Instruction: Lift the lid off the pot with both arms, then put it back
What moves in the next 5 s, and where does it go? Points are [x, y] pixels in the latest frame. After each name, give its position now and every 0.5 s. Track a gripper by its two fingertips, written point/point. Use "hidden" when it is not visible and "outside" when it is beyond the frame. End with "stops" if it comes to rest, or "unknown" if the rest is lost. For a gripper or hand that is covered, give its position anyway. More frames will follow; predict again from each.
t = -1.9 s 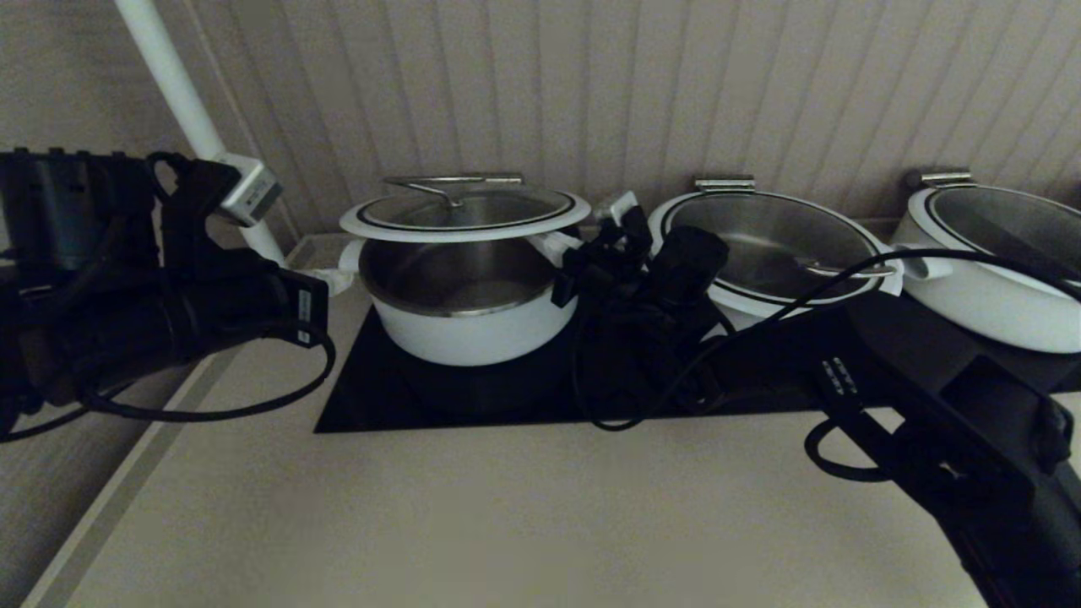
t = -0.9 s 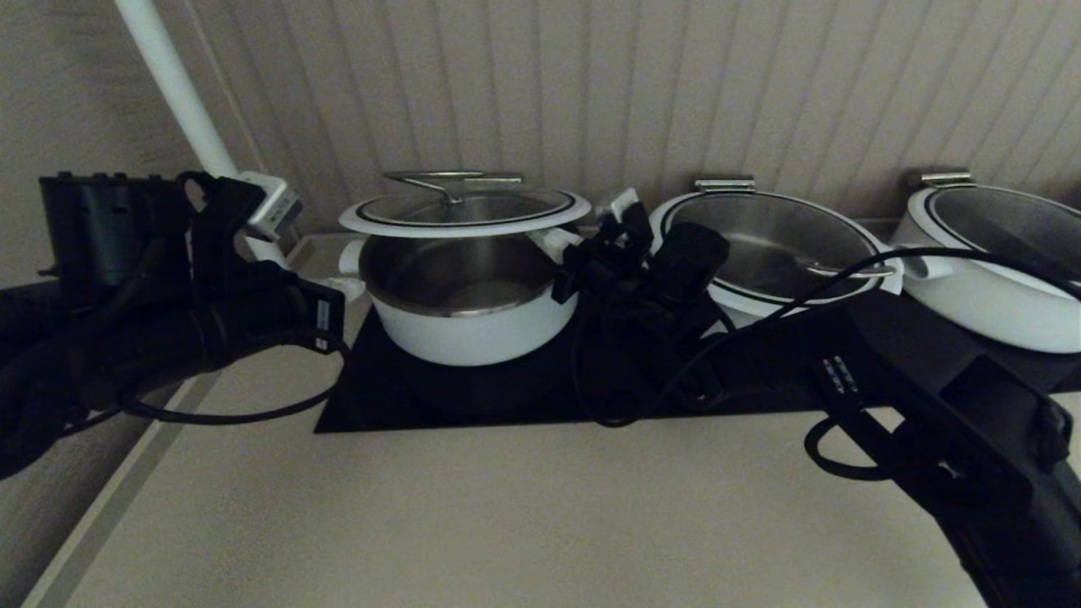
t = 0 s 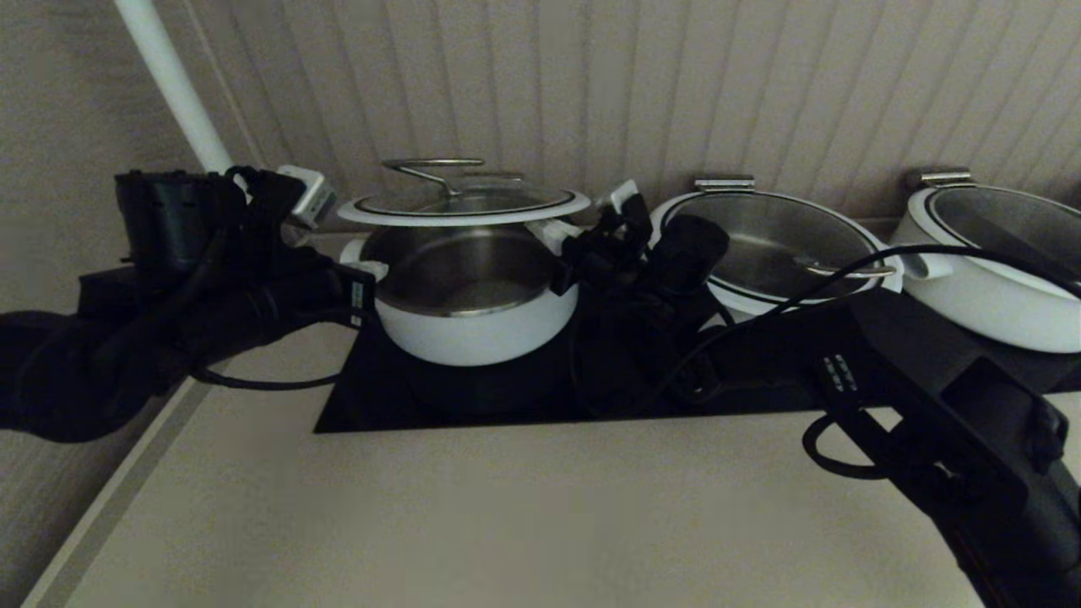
robot's left gripper: [385, 266]/[388, 267] [389, 247]/[391, 248] [391, 243]/[394, 244] [394, 241]/[396, 241] [393, 226]/[396, 227] [394, 224]/[396, 224] [395, 216]/[397, 216] stops
robot's right gripper: [528, 208]/[530, 207] [527, 209]/[529, 207] [527, 209]/[529, 208] [526, 208]/[528, 207] [526, 207]/[528, 205] [526, 206]/[528, 205] [527, 203]/[529, 202] [527, 206]/[529, 205] [530, 220]/[532, 218] [536, 226]/[538, 225] [547, 246]/[549, 244]

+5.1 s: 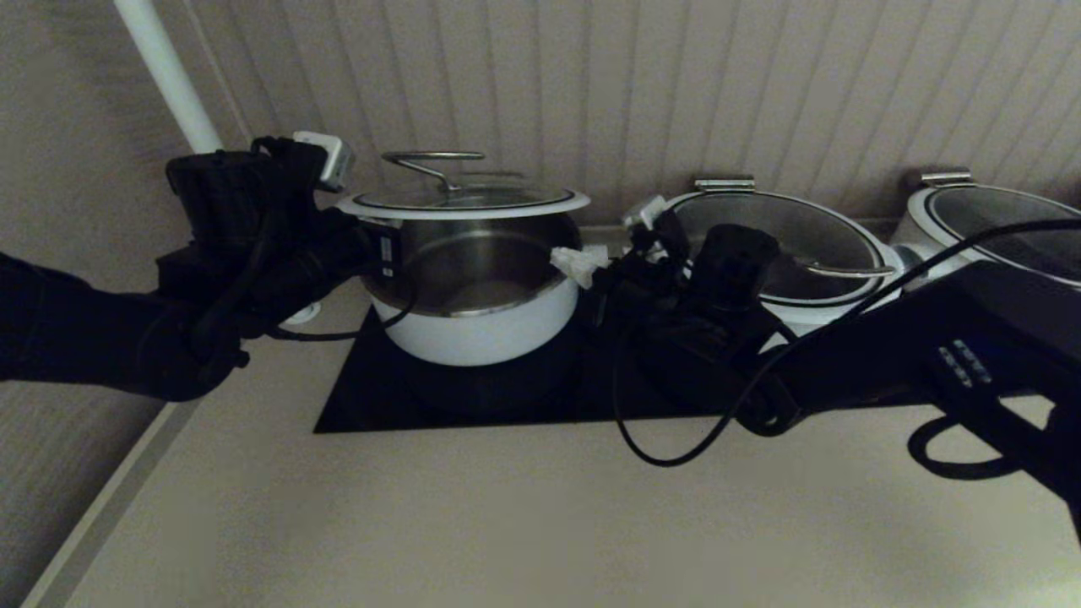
robot's right gripper: [549, 248]/[552, 247] [572, 249]/[574, 247] [639, 276]/[641, 274] [744, 296]/[747, 295] [780, 350]/[782, 349] [834, 372]/[837, 371] [898, 401]/[901, 400] [969, 434]/[973, 433] [975, 472]/[979, 471] [1020, 602]/[1024, 600] outside

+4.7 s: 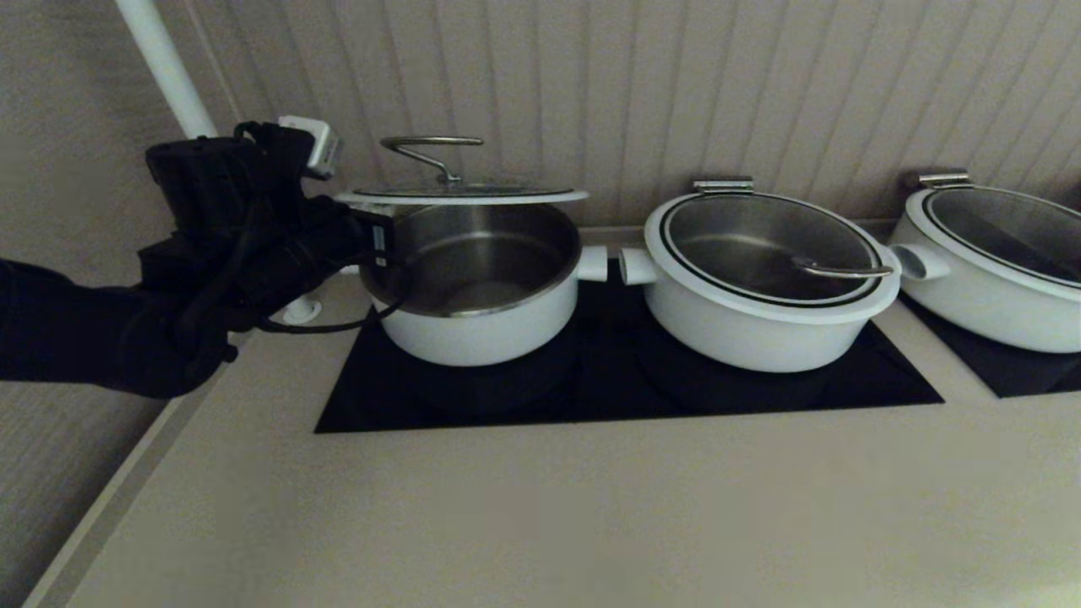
robot's left gripper: [388, 202]/[391, 202] [388, 199]/[390, 199] [388, 198]/[390, 198] [388, 192]/[391, 192] [390, 196]/[392, 196] [389, 199]/[391, 199] [388, 197]/[390, 198] [386, 195]/[389, 195] [386, 193]/[388, 194] [391, 188]/[393, 188] [389, 170]/[391, 171]

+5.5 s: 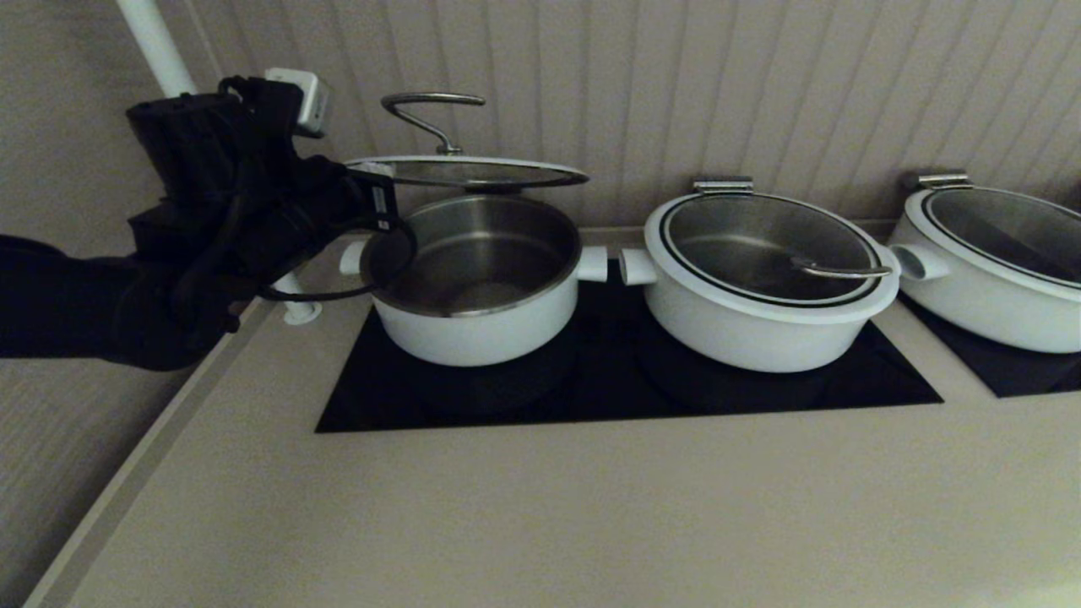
glass pot lid with white rim and metal handle: [461, 171] [462, 157] [462, 144] [463, 133] [463, 128] [463, 123] [463, 116] [463, 109] [463, 102] stops
robot's left gripper: [388, 161]/[391, 161] [388, 140]/[391, 140] [384, 107]/[387, 107] [384, 81]/[387, 82] [386, 69]/[389, 69] [393, 72]/[395, 72] [401, 69]/[403, 69] [404, 54]/[407, 54] [410, 48]/[413, 48] [414, 35]/[417, 35] [410, 25]/[413, 25]

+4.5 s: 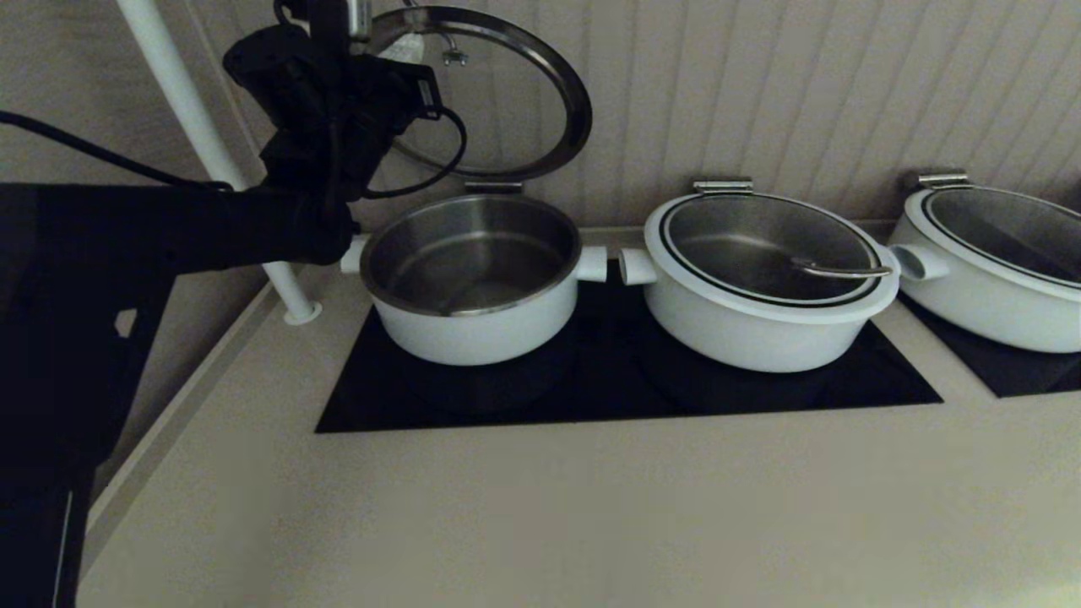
robot's left gripper: [414, 35]/[416, 35] [411, 26]/[413, 26] [405, 39]/[407, 39] [393, 32]/[396, 33] [379, 27]/[382, 27] outside outside outside outside outside [404, 11]/[407, 12]

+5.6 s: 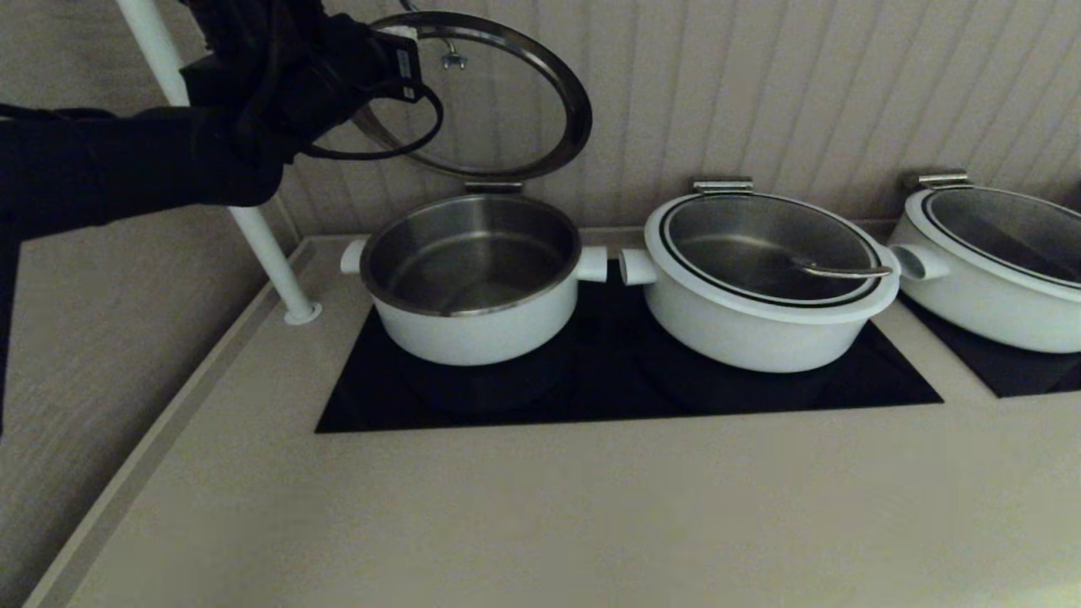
glass pot lid with white rim and metal handle: [463, 98] [463, 98] [463, 98] [463, 98] [463, 98] [464, 98] [465, 100] [465, 102] [465, 105] [465, 114] [465, 123]
robot's left gripper: [412, 29]/[415, 30] outside outside [398, 2]/[401, 2] [401, 9]/[404, 10] [402, 12]/[405, 12] [409, 28]/[411, 29] [409, 33]/[412, 34] [408, 41]/[411, 42] [406, 57]/[409, 58] [403, 72]/[406, 72]

